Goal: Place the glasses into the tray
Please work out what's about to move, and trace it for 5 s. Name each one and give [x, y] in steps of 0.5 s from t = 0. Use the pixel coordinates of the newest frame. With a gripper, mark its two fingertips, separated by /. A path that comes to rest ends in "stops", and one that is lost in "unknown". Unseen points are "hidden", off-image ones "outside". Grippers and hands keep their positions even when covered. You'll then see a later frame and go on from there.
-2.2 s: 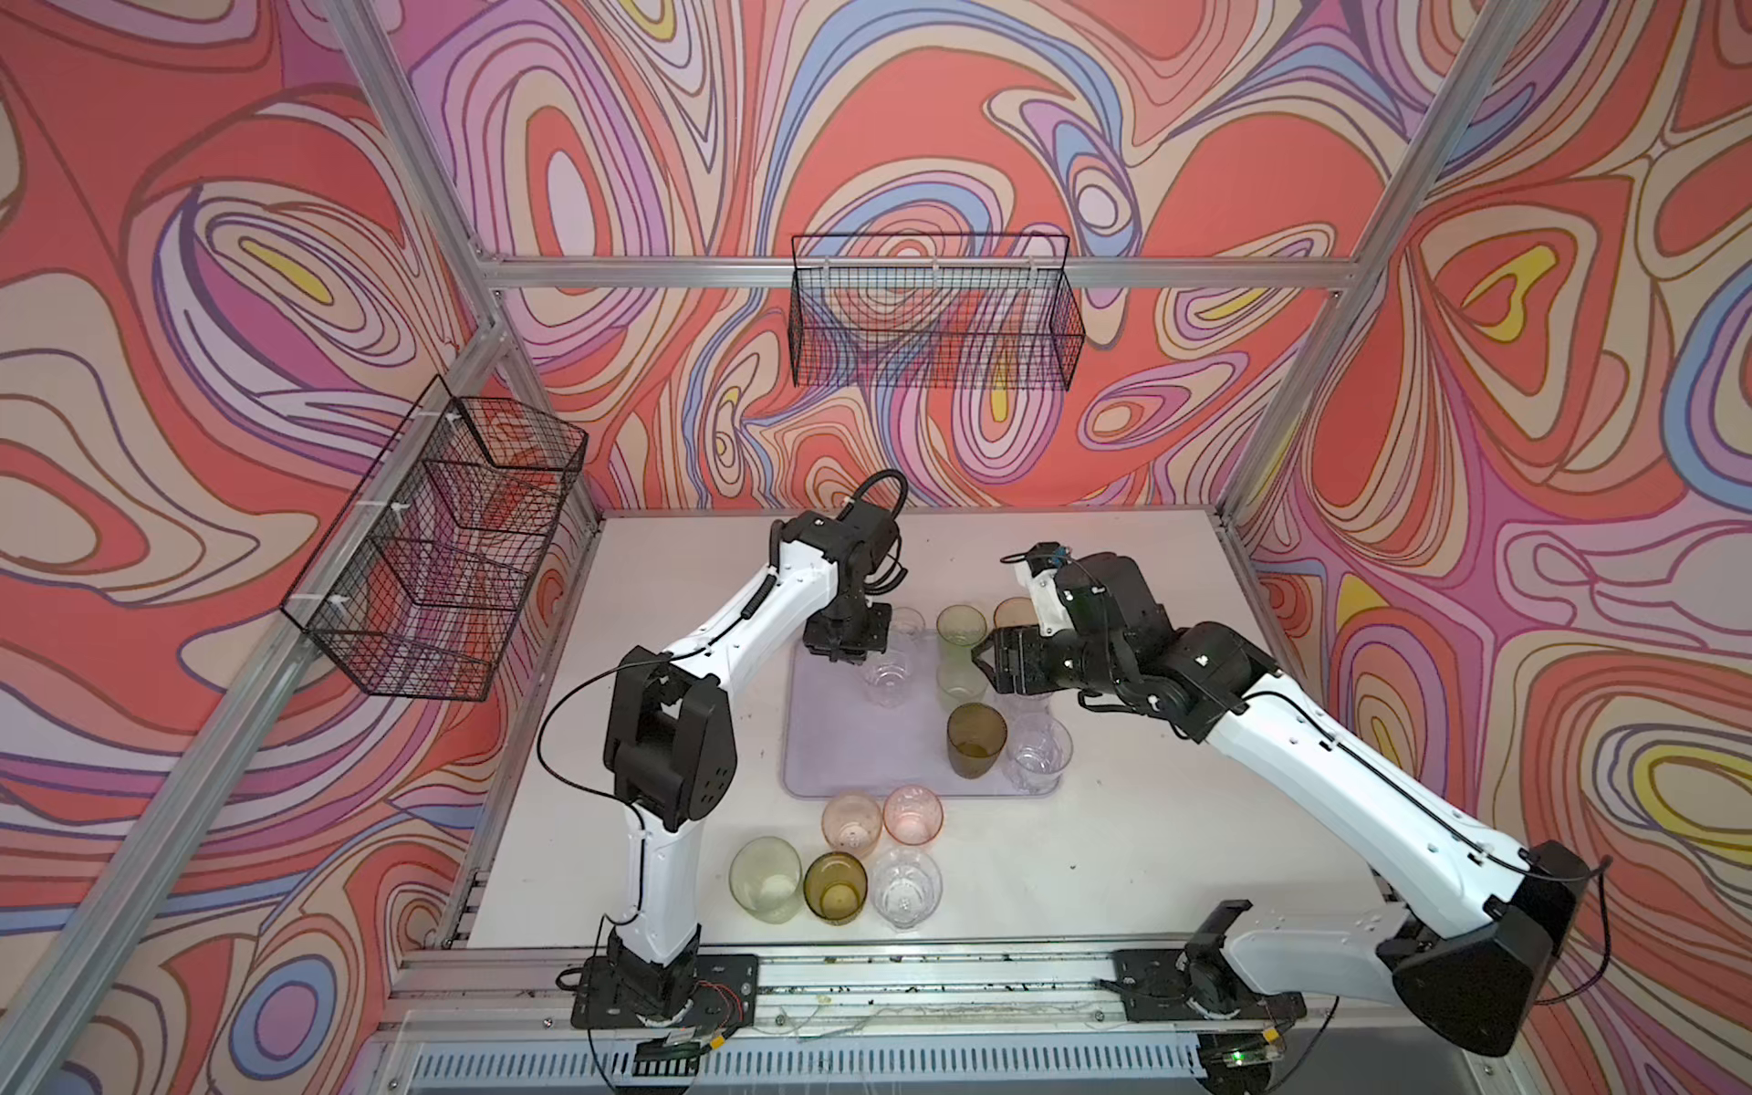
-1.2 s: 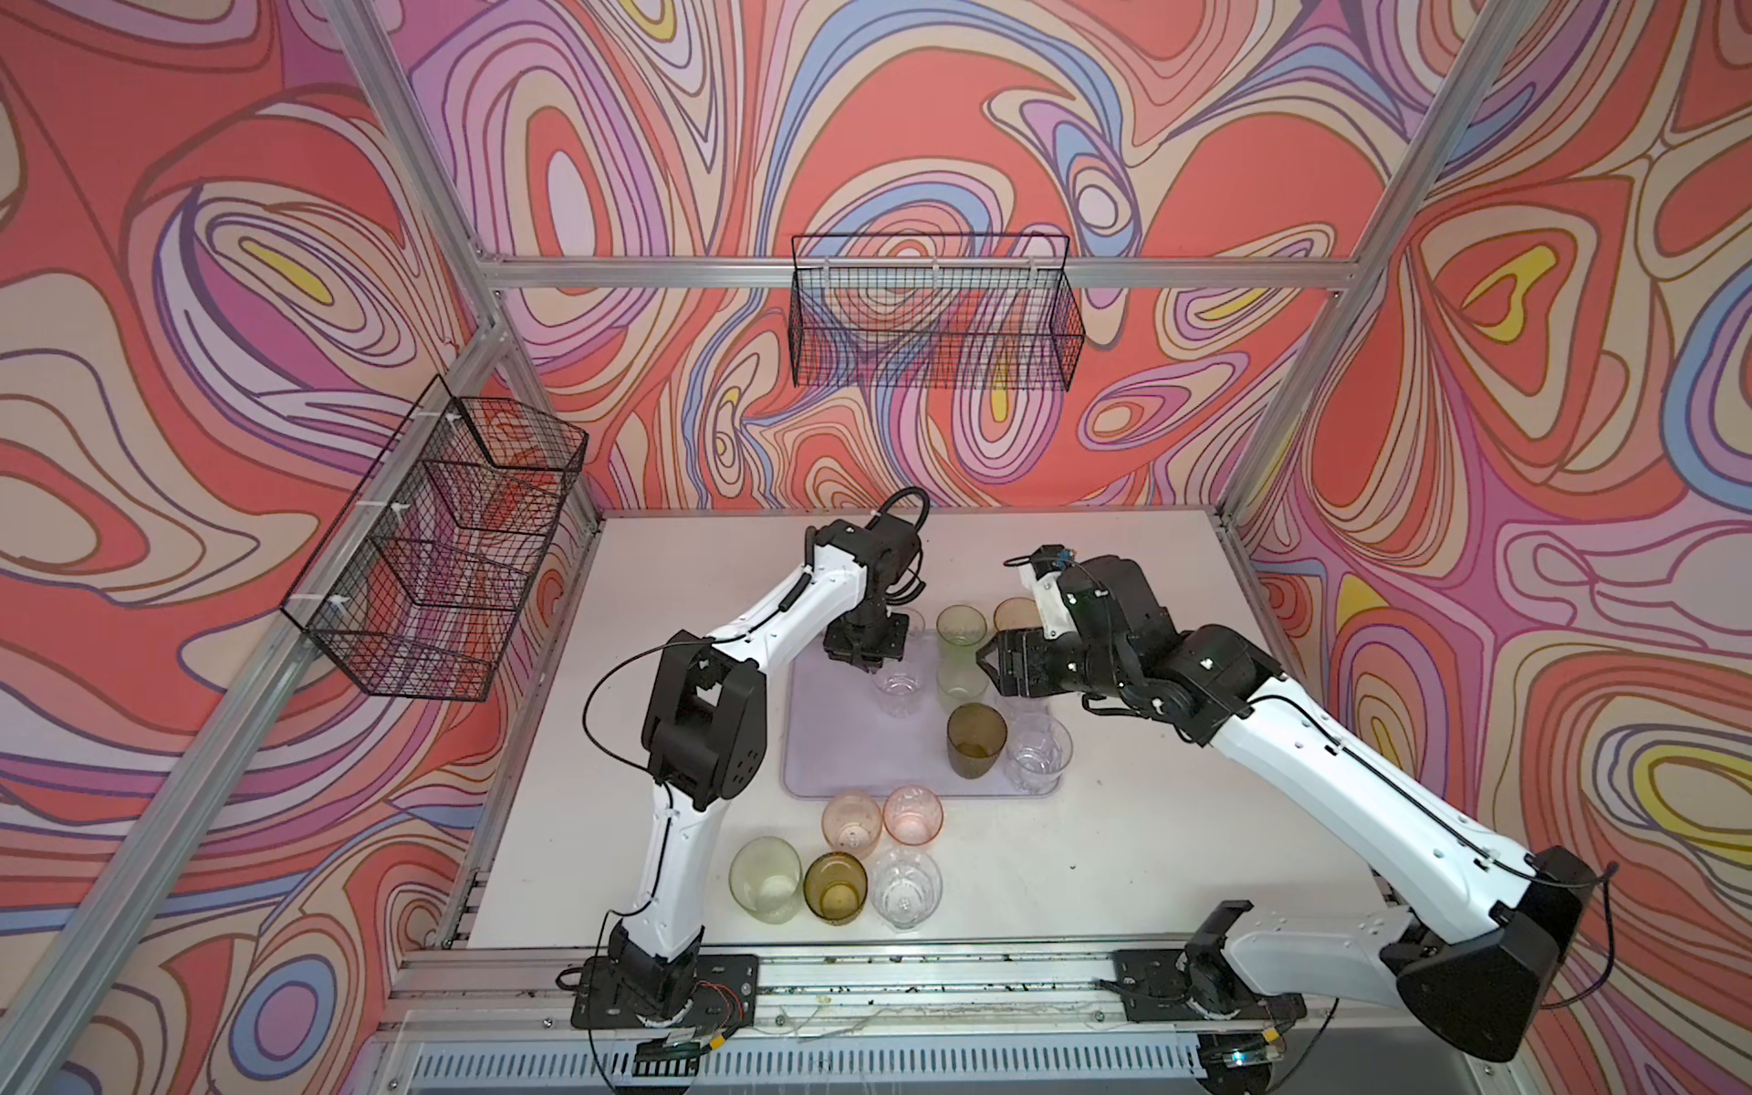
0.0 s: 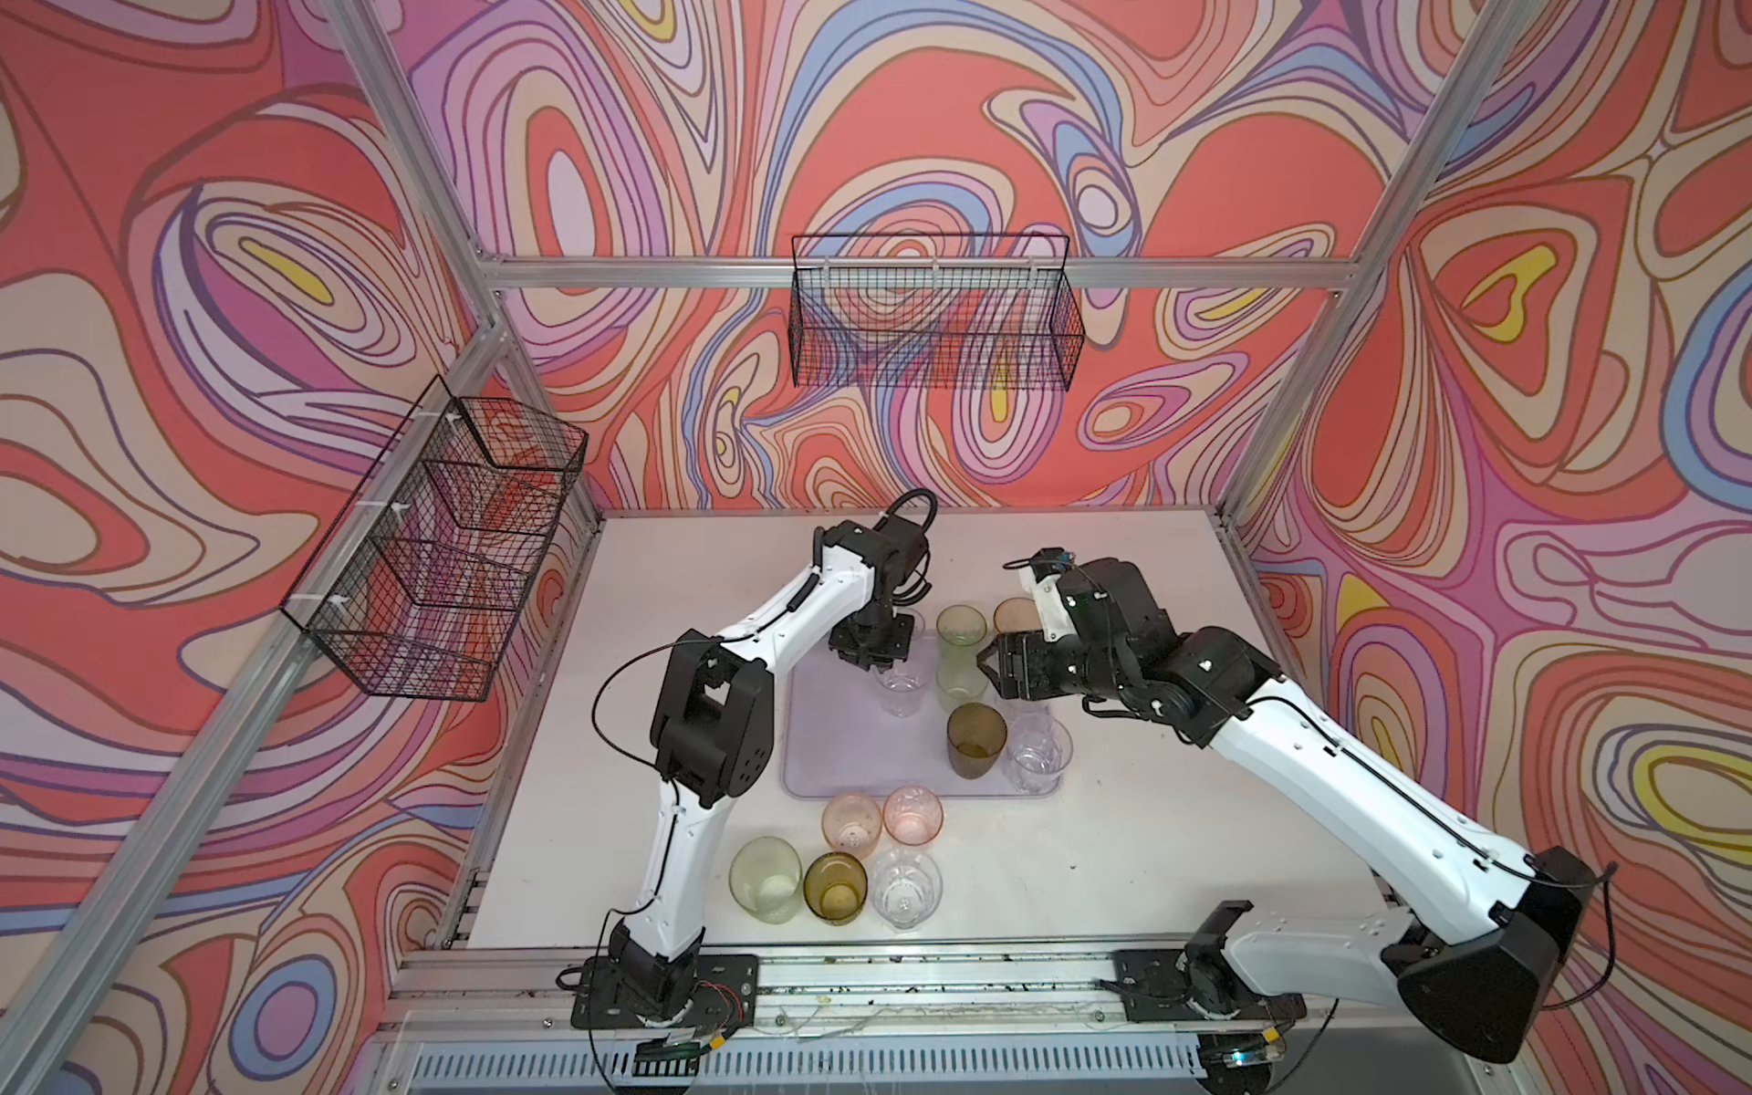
robot's left gripper: [871, 668]/[884, 670] [868, 660]/[886, 663] [859, 648]/[878, 651] [841, 638]/[860, 641] [813, 664]/[833, 667] [783, 701]/[804, 702] [751, 751]/[774, 750] [722, 808]/[747, 805] [715, 855]/[740, 851] [717, 879]/[741, 874] [725, 879]/[743, 876]
robot's right gripper: [979, 660]/[1031, 653] [979, 660]/[1031, 653] [979, 659]/[1031, 653] [975, 663]/[1027, 656] [975, 664]/[1026, 656] [973, 665]/[1024, 656] [972, 671]/[1023, 663] [976, 685]/[1027, 678] [980, 692]/[1031, 687] stops

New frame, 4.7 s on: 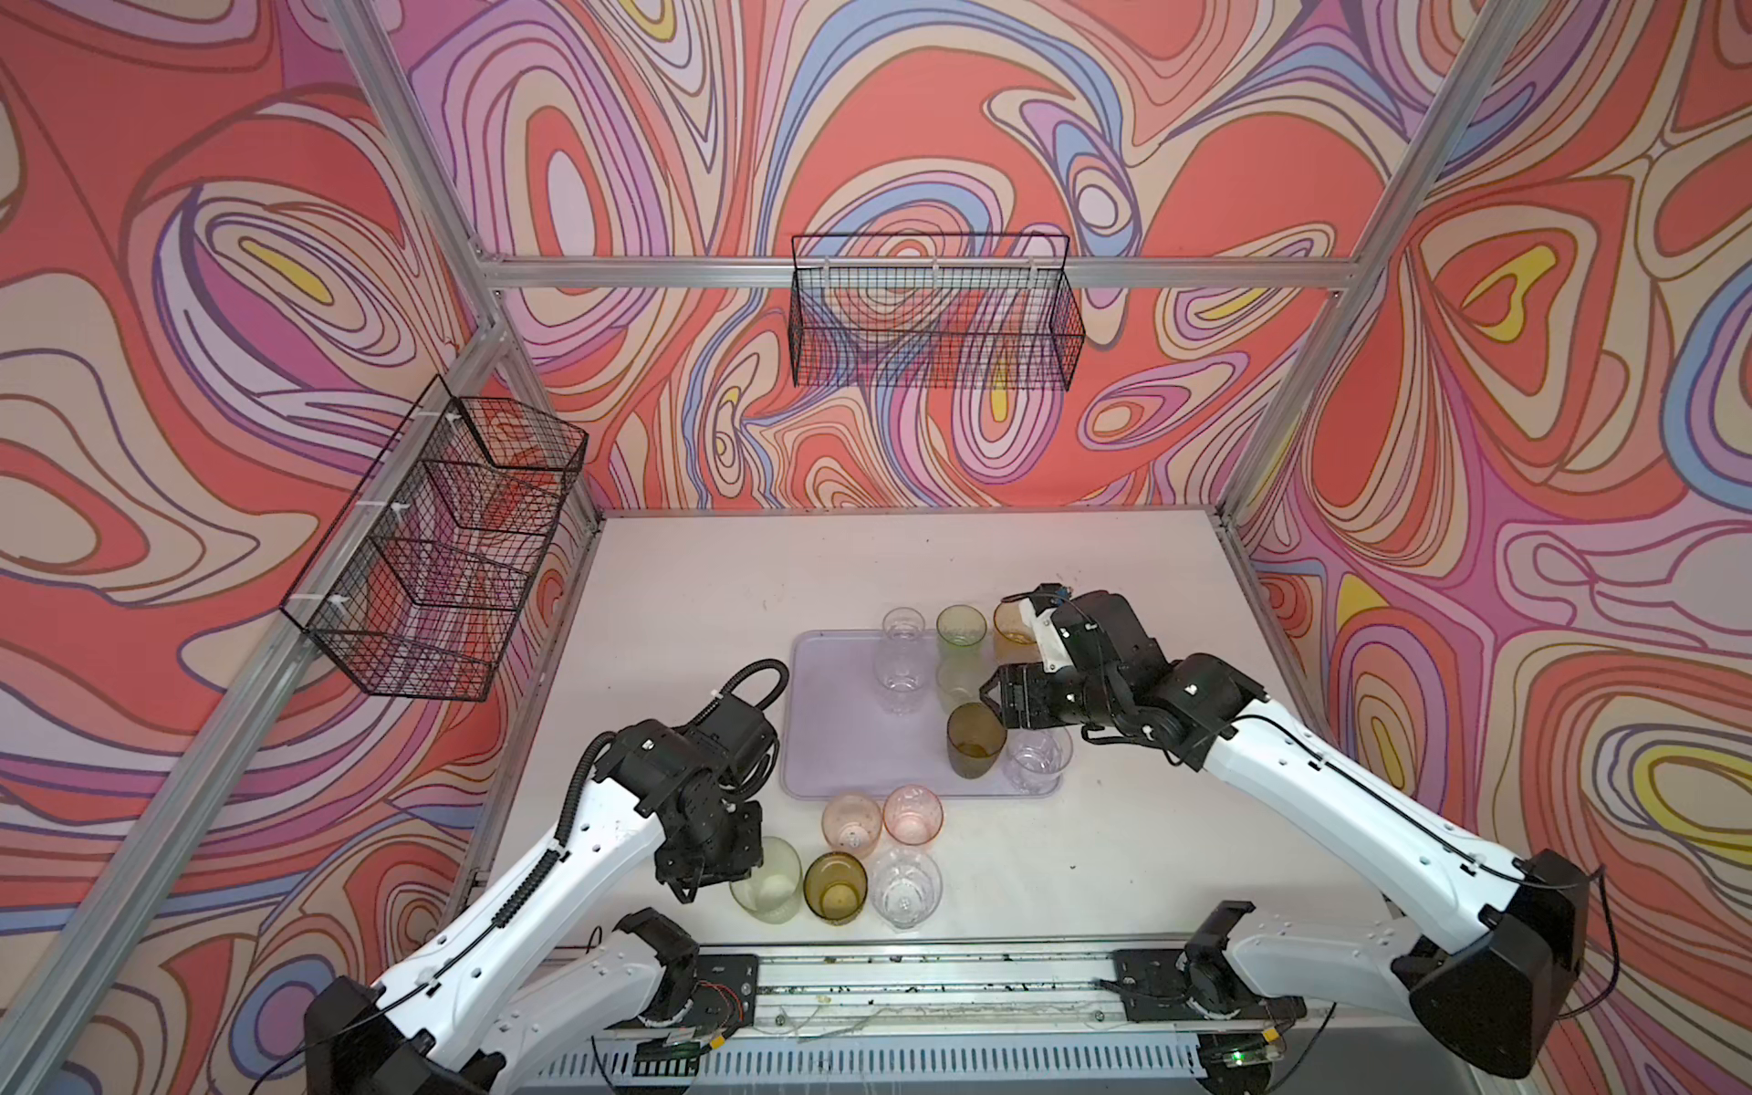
pale green glass: [766, 879] [766, 879] [766, 873] [758, 839] [759, 791] [785, 738] [822, 718] [857, 718] [883, 724] [895, 727] [906, 731]
robot's left gripper: [722, 877]/[744, 873] [728, 879]/[741, 877] [731, 879]/[735, 878] [717, 851]/[720, 851] [716, 793]/[719, 793] [753, 736]/[756, 736] [790, 714]/[792, 714] [826, 715]/[828, 715] [854, 721]/[857, 721] [868, 727]/[871, 727] [875, 724]/[879, 724]
robot's right gripper: [982, 693]/[1032, 689] [983, 696]/[1034, 693] [984, 696]/[1035, 693] [987, 698]/[1039, 695] [992, 700]/[1044, 698] [999, 699]/[1052, 699] [1006, 696]/[1060, 697] stops

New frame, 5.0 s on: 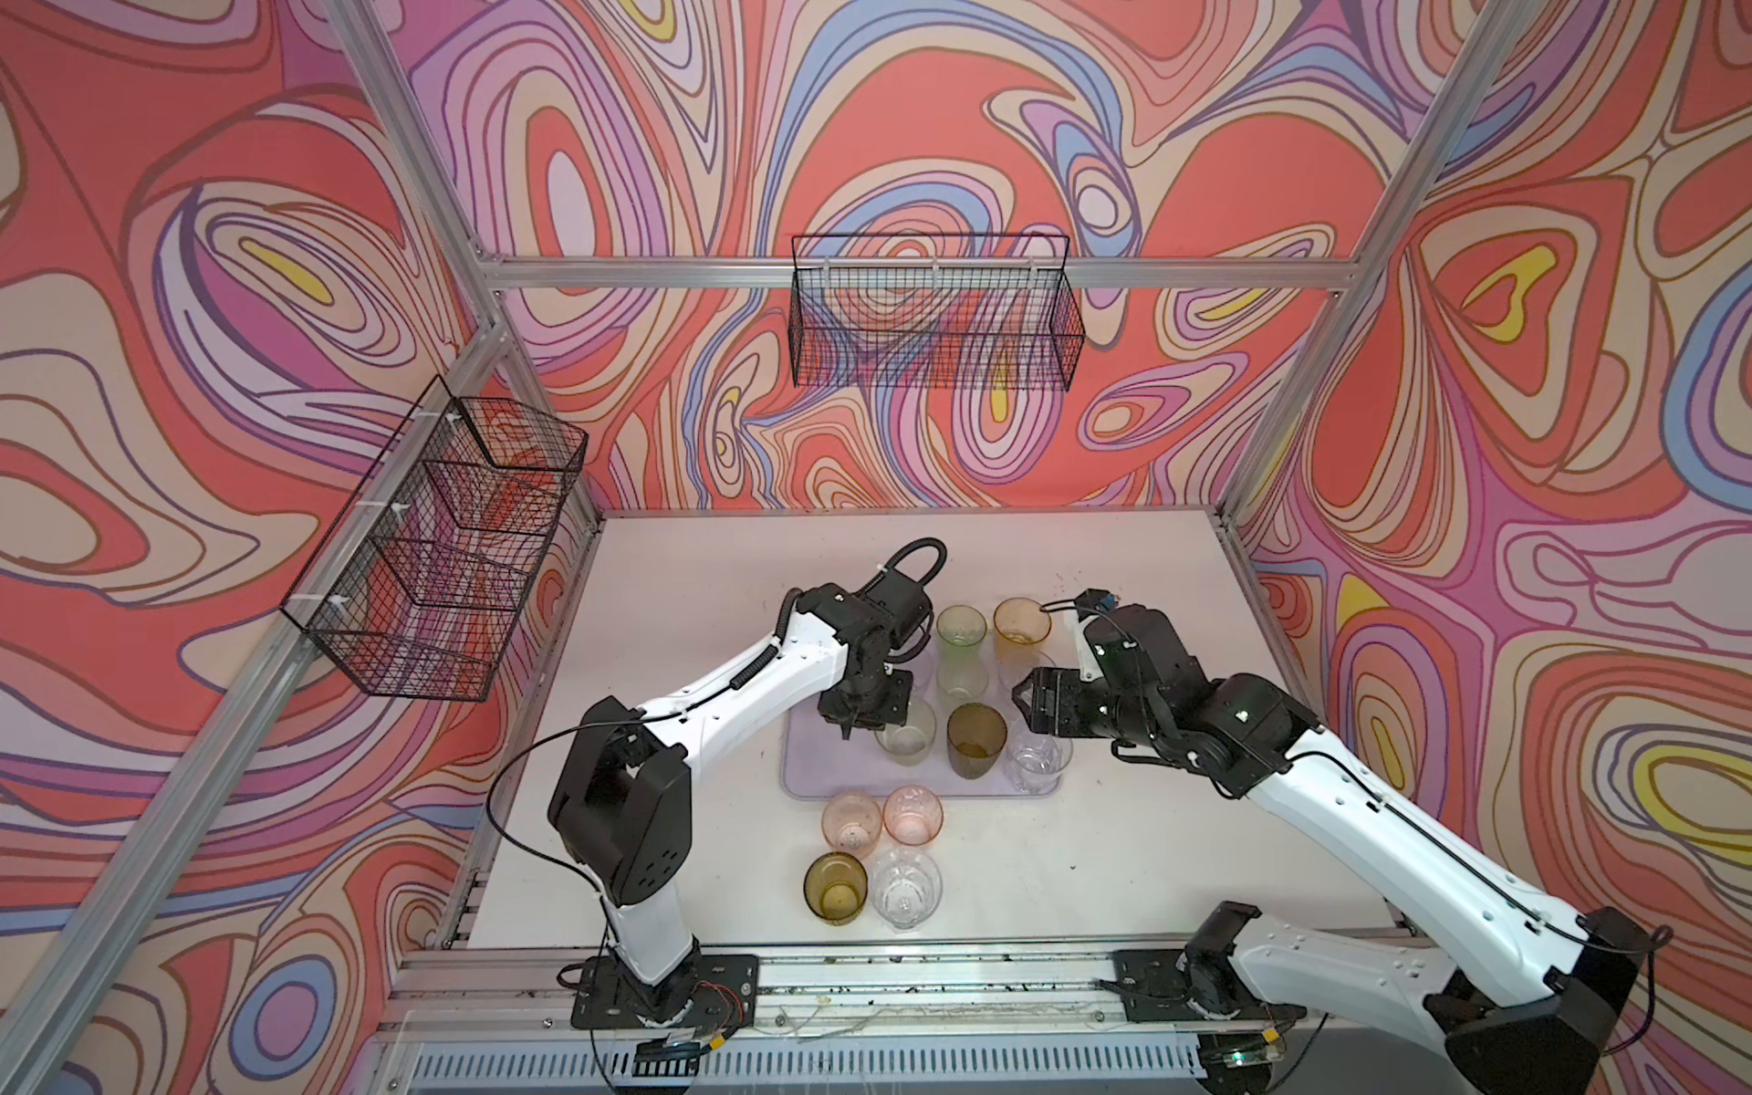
robot's left gripper: [875, 724]/[879, 724] [880, 722]/[886, 723] [877, 722]/[885, 723] [876, 722]/[886, 724] [873, 722]/[893, 726] [863, 702]/[889, 706] [831, 727]/[857, 732] [805, 769]/[831, 775] [800, 808]/[826, 812] [809, 817]/[834, 820] [813, 822]/[832, 824]

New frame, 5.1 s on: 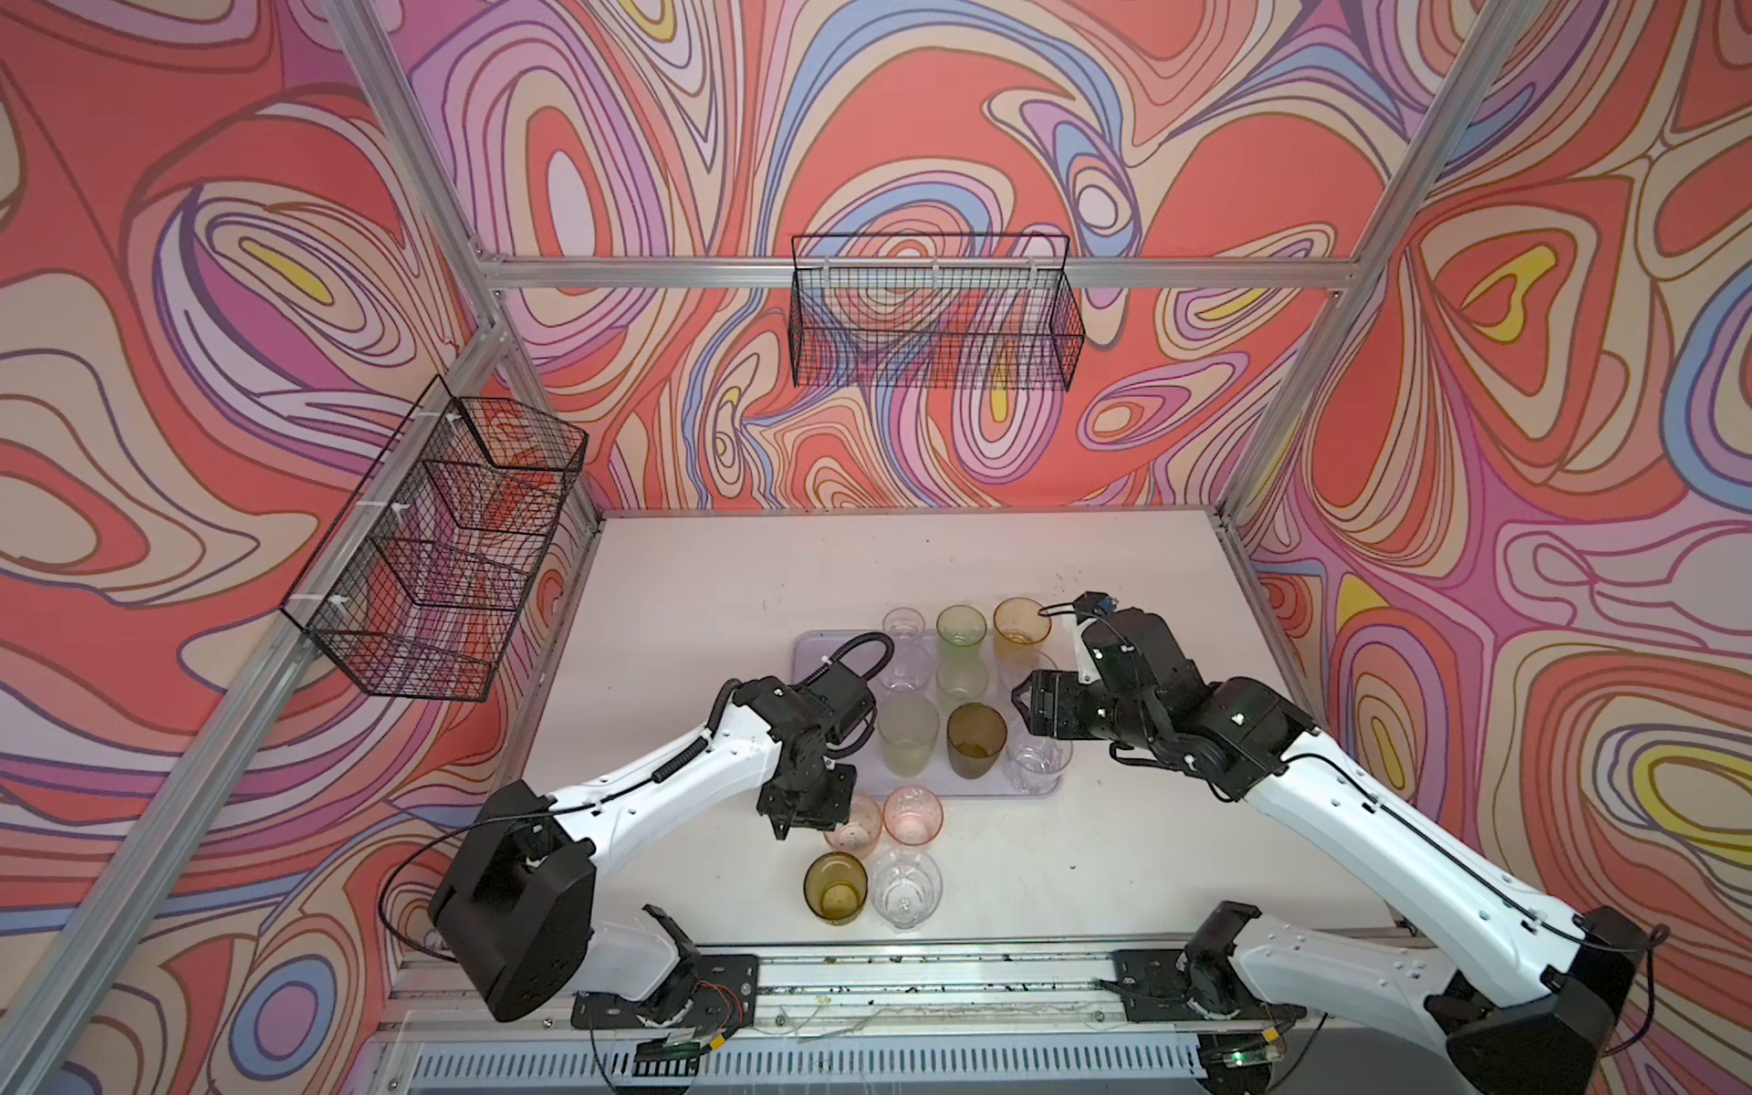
pink glass: [851, 824] [851, 824] [847, 824] [835, 813] [823, 787] [821, 755] [824, 717] [829, 688] [835, 660] [844, 641] [850, 633]
robot's left gripper: [813, 823]/[831, 824] [817, 823]/[827, 824] [816, 823]/[820, 823] [804, 810]/[807, 811] [792, 781]/[795, 782] [792, 754]/[795, 754] [795, 713]/[799, 713] [798, 684]/[802, 685] [809, 653]/[812, 653] [820, 635]/[823, 635] [824, 630]/[827, 630]
robot's right gripper: [1013, 696]/[1066, 697] [1013, 696]/[1066, 698] [1012, 699]/[1066, 700] [1011, 700]/[1065, 701] [1010, 701]/[1064, 701] [1013, 705]/[1067, 705] [1005, 713]/[1058, 709] [983, 733]/[1036, 719] stops

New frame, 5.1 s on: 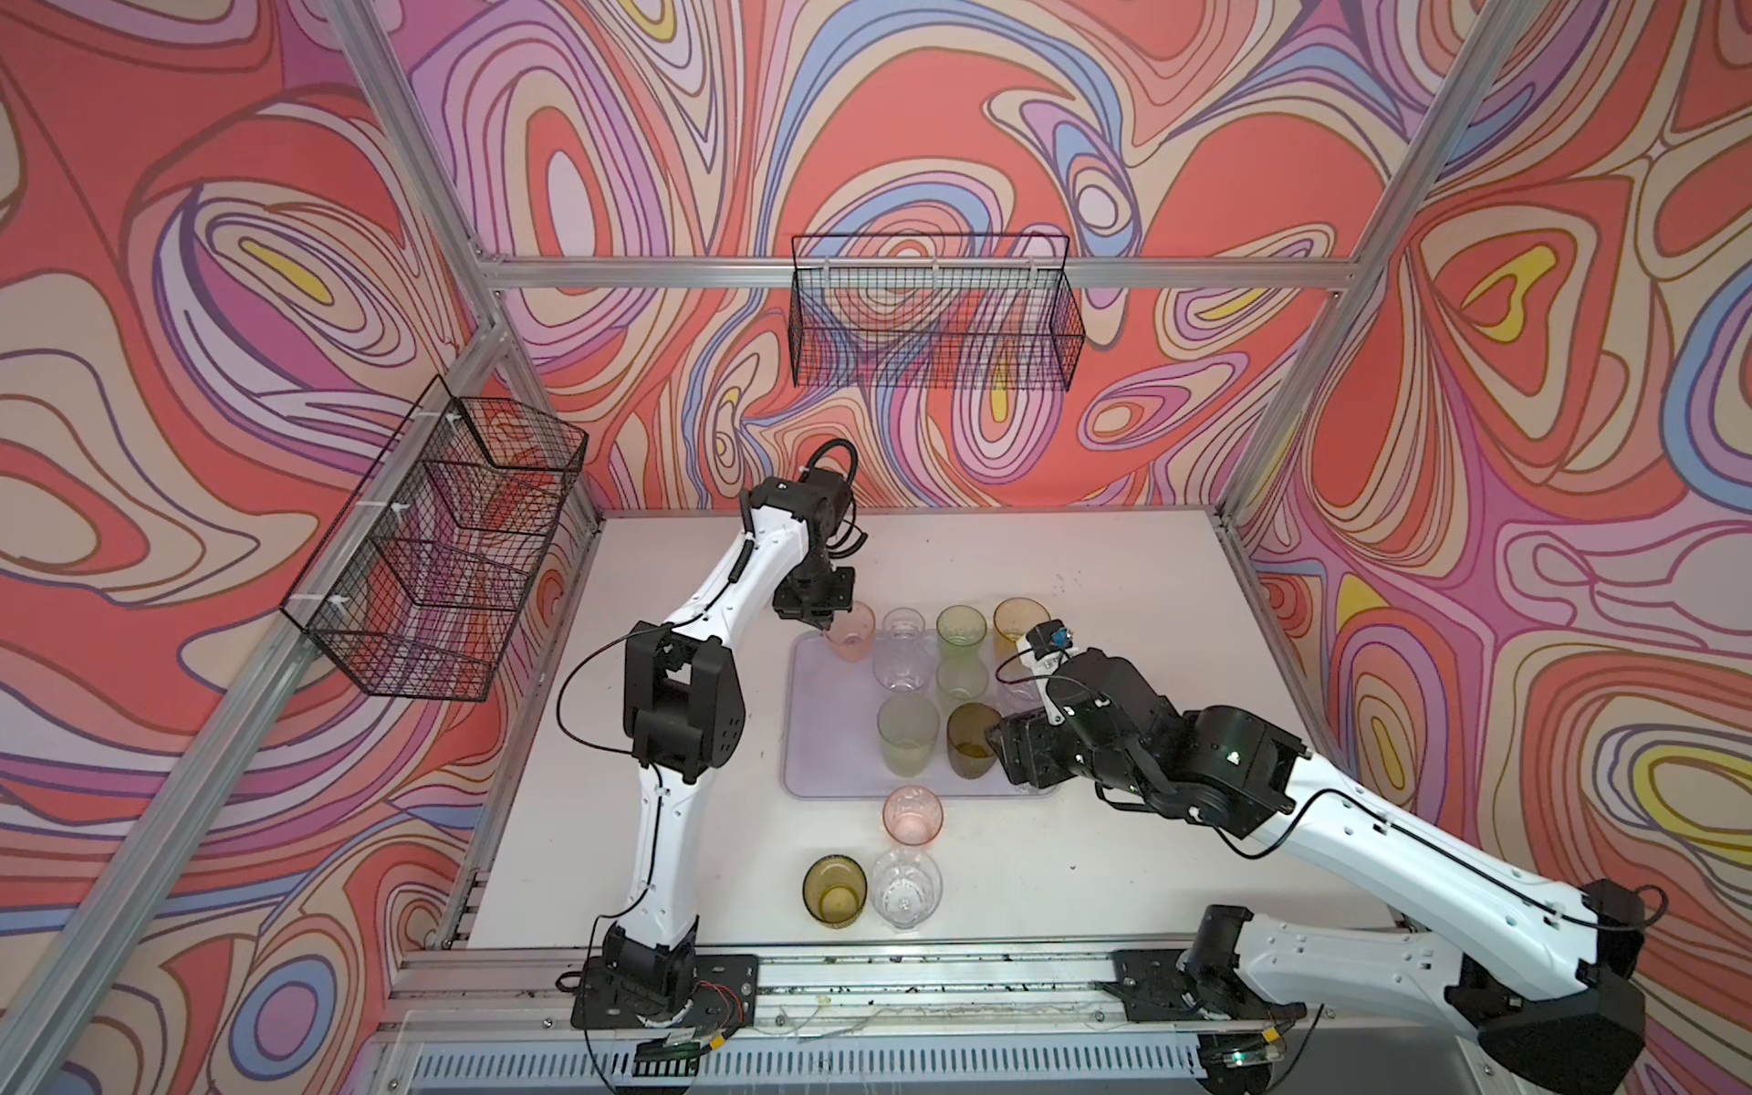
robot's left gripper: [826, 627]/[828, 627] [827, 629]/[830, 629] [828, 635]/[831, 635] [827, 635]/[832, 636] [826, 636]/[834, 636] [826, 638]/[835, 638] [829, 639]/[839, 639] [826, 639]/[841, 639] [818, 632]/[837, 631] [801, 626]/[822, 626] [783, 655]/[807, 654]

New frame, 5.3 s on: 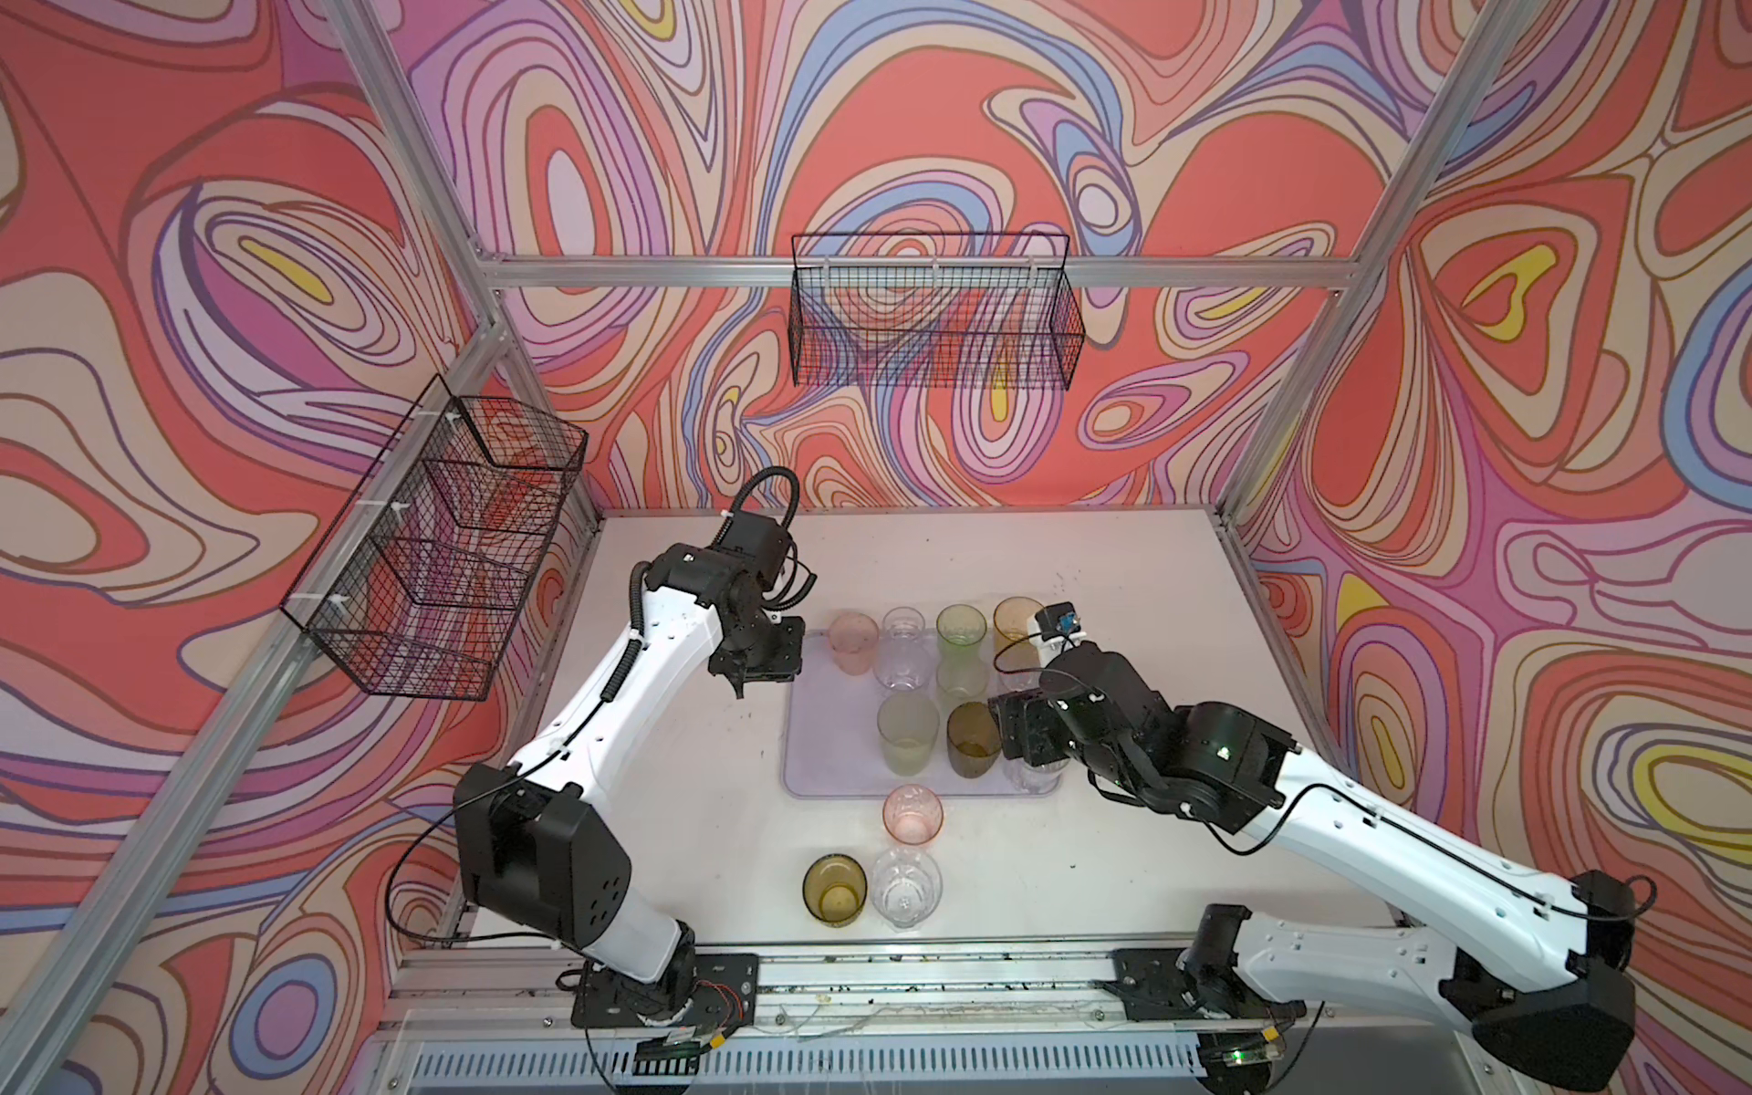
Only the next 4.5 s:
robot's left gripper: [769, 675]/[794, 674] [755, 707]/[781, 706] [761, 745]/[790, 744] [757, 787]/[788, 787] [745, 832]/[777, 830] [762, 859]/[795, 858] [783, 882]/[813, 884] [795, 884]/[816, 886] stops

